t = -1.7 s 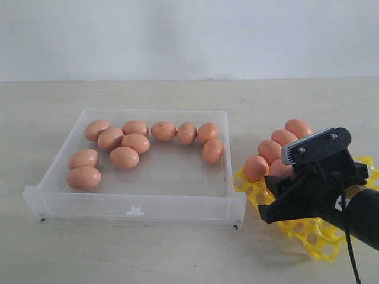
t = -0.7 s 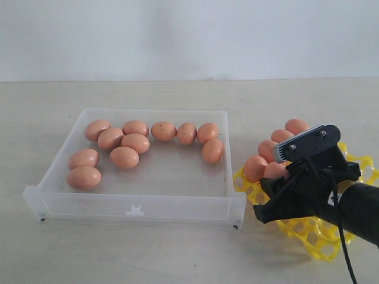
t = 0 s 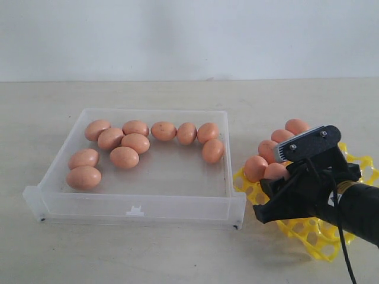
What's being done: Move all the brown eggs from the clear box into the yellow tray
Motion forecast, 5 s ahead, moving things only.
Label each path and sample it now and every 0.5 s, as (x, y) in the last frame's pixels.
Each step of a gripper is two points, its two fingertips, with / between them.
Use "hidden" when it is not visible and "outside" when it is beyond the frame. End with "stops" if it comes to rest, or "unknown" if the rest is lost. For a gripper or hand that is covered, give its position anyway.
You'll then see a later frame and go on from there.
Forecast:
brown egg: (276, 175) (276, 177) (277, 178) (278, 180) (279, 181) (280, 185) stops
robot's right gripper: (262, 185)/(287, 173) (262, 190)/(290, 178) (262, 190)/(290, 178) (263, 189)/(291, 176) (264, 182)/(293, 170) (268, 181)/(297, 168) (270, 181)/(300, 168) (284, 160)/(316, 148) (289, 143)/(321, 133) (266, 153)/(297, 148) (152, 115)/(181, 101)

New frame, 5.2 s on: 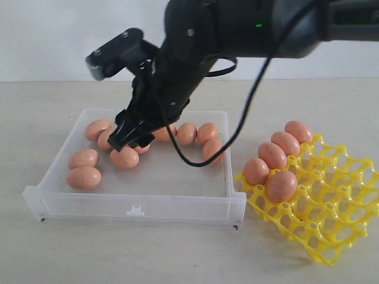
brown egg: (124, 157) (124, 157) (124, 157) (123, 162) (121, 167) (124, 171) (136, 175) (147, 178) (152, 180) (154, 178) (156, 181)
robot's right gripper: (129, 141)/(155, 116) (117, 167)/(134, 137) (107, 171)/(123, 141) (107, 176)/(121, 147) (109, 178)/(120, 156) (102, 172)/(120, 153) (130, 174)/(149, 156) (136, 188)/(159, 163) (141, 191)/(160, 167) (135, 189)/(157, 162) (133, 196)/(156, 171)

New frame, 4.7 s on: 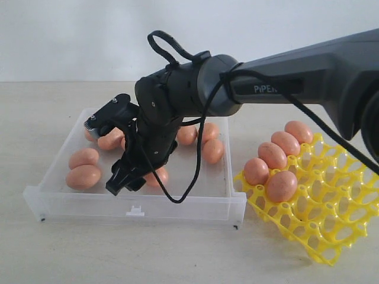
brown egg: (155, 177) (156, 184) (158, 188) hidden hidden (297, 144) (297, 148) (297, 153) (296, 155) (295, 157) (296, 163)
robot's right gripper: (127, 186)/(151, 160) (135, 198)/(158, 172) (148, 191)/(165, 172) (186, 128)/(208, 114) (264, 124)/(288, 116) (278, 145)/(303, 135) (284, 158)/(310, 150) (282, 153)/(307, 146) (280, 159)/(305, 152) stops

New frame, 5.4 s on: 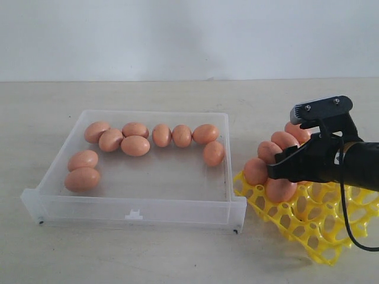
brown egg: (136, 146) (136, 146) (136, 146) (136, 146) (136, 146) (137, 146) (126, 147) (121, 153) hidden (120, 150) (120, 151)
brown egg: (214, 153) (214, 153) (214, 153) (214, 153) (214, 153) (214, 153) (211, 153) (197, 153) (185, 153) stops
robot's right gripper: (277, 160)/(304, 153) (278, 157)/(305, 150) (255, 93)/(285, 82) (116, 139)/(135, 115) (113, 157)/(125, 134) (123, 156)/(133, 134) (133, 156)/(139, 141) (133, 166)/(143, 141) (115, 162)/(125, 135) (102, 157)/(115, 130) (98, 135)/(129, 127)

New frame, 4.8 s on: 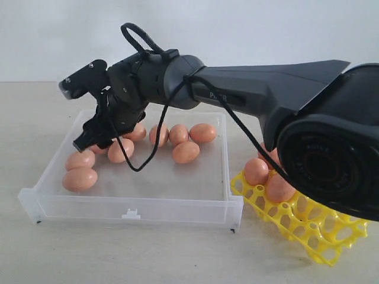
brown egg: (121, 150) (120, 151) (120, 151) (120, 151) (123, 151) (127, 151) (133, 138) (143, 89) (237, 91) (293, 116) (313, 125)
robot's right gripper: (98, 142)/(121, 123) (114, 144)/(146, 148) (96, 133)/(126, 144) (101, 137)/(131, 147) (107, 148)/(136, 156) (111, 146)/(141, 149) (121, 131)/(146, 128) (120, 69)/(148, 61) (210, 96)/(237, 88) (282, 115)/(310, 107) (300, 128)/(328, 120)

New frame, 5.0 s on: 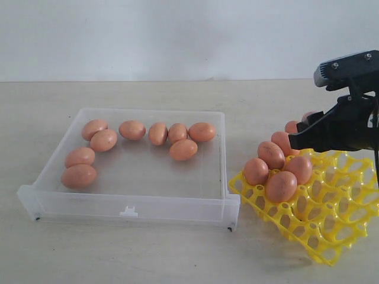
brown egg: (314, 125) (312, 135) (311, 141) (310, 144) stops
robot's right gripper: (300, 128)/(328, 120) (293, 143)/(319, 135) (299, 141)/(325, 133) (298, 145)/(324, 138) (298, 144)/(324, 136) (297, 146)/(323, 138) (297, 142)/(323, 135) (298, 141)/(324, 135) (297, 143)/(323, 137) stops

